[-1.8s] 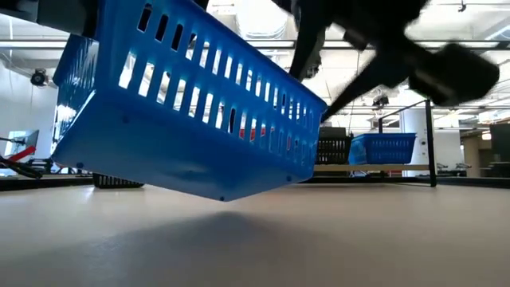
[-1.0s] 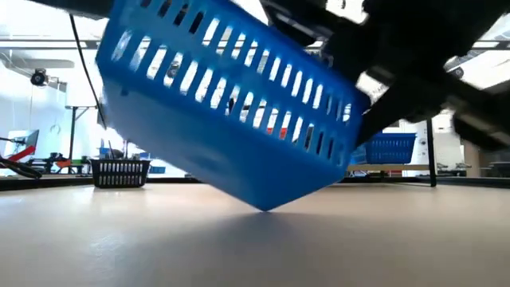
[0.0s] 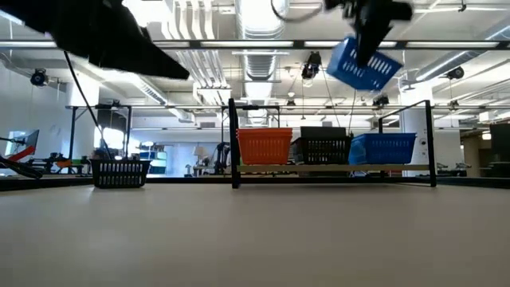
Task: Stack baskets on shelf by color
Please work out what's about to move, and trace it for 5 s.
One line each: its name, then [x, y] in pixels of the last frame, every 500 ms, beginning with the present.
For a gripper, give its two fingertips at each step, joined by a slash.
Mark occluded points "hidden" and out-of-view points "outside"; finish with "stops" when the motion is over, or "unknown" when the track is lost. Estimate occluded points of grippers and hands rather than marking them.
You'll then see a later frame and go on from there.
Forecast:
blue slotted basket: [363, 65] [371, 102] [376, 119] [380, 126] [381, 132] [384, 145] stops
black slotted basket: [120, 173] [120, 173] [120, 173] [120, 173] [120, 173] [120, 173] [120, 173] [120, 173] [120, 173] [126, 172] [157, 173]
robot's left gripper: [189, 73]/[188, 73] [196, 95]/[196, 97] [197, 94]/[196, 95] [197, 93]/[196, 95] [197, 94]/[196, 95] [197, 94]/[195, 95] [178, 95]/[180, 98] [115, 135]/[122, 136] [117, 166]/[122, 171] [132, 179]/[132, 180] [73, 175]/[73, 175]
robot's right gripper: [363, 87]/[363, 87] [367, 127]/[367, 127] [374, 141]/[374, 141] [380, 149]/[380, 149] [382, 151]/[379, 149] [373, 136]/[371, 135] [319, 84]/[319, 85] [346, 124]/[346, 124] [331, 135]/[331, 135] [375, 74]/[374, 75] [362, 88]/[362, 88]

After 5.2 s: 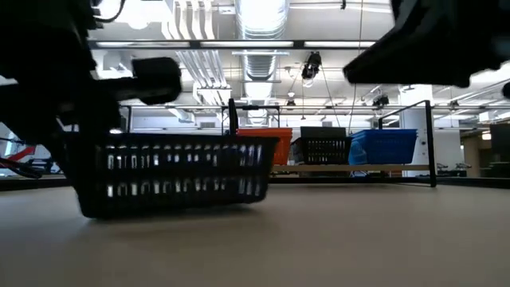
black slotted basket: [169, 174] [243, 155] [264, 147] [288, 116] [296, 112] [316, 63] [316, 75] [320, 120] [325, 143] stops
robot's left gripper: [85, 195]/[85, 195] [160, 205]/[160, 205] [182, 189]/[181, 189] [223, 109]/[205, 117] [254, 26]/[237, 34] [221, 37]/[216, 38] [219, 78]/[218, 76] [215, 82]/[214, 81] [215, 83]/[213, 82] [212, 83]/[211, 83] [140, 38]/[127, 38]
robot's right gripper: [343, 103]/[342, 100] [314, 157]/[296, 131] [312, 203]/[304, 195] [333, 216]/[332, 215] [320, 217]/[319, 216] [338, 131]/[338, 131] [318, 94]/[318, 93] [320, 137]/[320, 137] [330, 142]/[328, 140] [316, 129]/[315, 128] [325, 93]/[324, 94]

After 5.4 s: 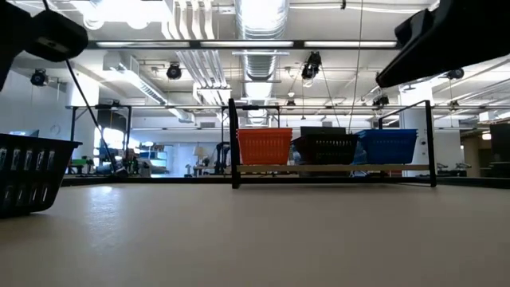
black slotted basket: [20, 175] [73, 173] [135, 170] [196, 168] [216, 171] [223, 172] [258, 167] [313, 152] [347, 103] [337, 71] [325, 108]
robot's left gripper: outside [42, 150]/outside [56, 172]/[54, 172] [227, 158]/[227, 158] [255, 170]/[255, 170] [241, 176]/[241, 177] [296, 133]/[296, 133] [343, 21]/[322, 24] [227, 37]/[211, 29] [208, 67]/[194, 52] [210, 73]/[198, 59]
robot's right gripper: [376, 110]/[374, 110] [372, 155]/[371, 155] [342, 175]/[341, 173] [322, 70]/[305, 63] [296, 152]/[280, 129] [319, 196]/[308, 180] [314, 211]/[306, 199] [322, 219]/[322, 219] [381, 132]/[381, 132] [340, 79]/[340, 79] [328, 122]/[328, 122]

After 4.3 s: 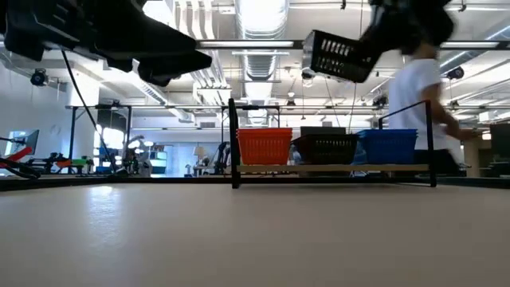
black slotted basket: [341, 56] [330, 93] [319, 130] [323, 140] [324, 146] stops
robot's left gripper: [213, 61]/[198, 47] [211, 70]/[198, 56] [208, 72]/[194, 58] [207, 73]/[193, 59] [207, 75]/[193, 61] [207, 75]/[193, 61] [207, 74]/[194, 59] [208, 74]/[194, 59] [207, 82]/[193, 68] [209, 100]/[196, 89] [214, 89]/[204, 76]
robot's right gripper: [352, 80]/[352, 80] [328, 105]/[328, 105] [327, 135]/[327, 135] [328, 139]/[326, 138] [326, 145]/[322, 143] [322, 149]/[321, 149] [322, 149]/[321, 148] [324, 148]/[322, 146] [335, 100]/[335, 102] [388, 92]/[385, 93] [420, 79]/[420, 79]

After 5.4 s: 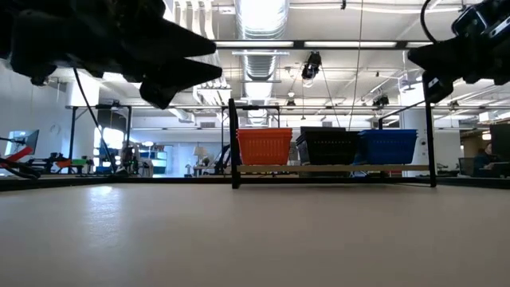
robot's left gripper: [222, 73]/[216, 54] [172, 66]/[166, 52] [140, 61]/[131, 50] [136, 83]/[129, 77] [131, 82]/[131, 82] [132, 85]/[132, 85] stops
robot's right gripper: [417, 88]/[417, 88] [411, 100]/[411, 100] stops

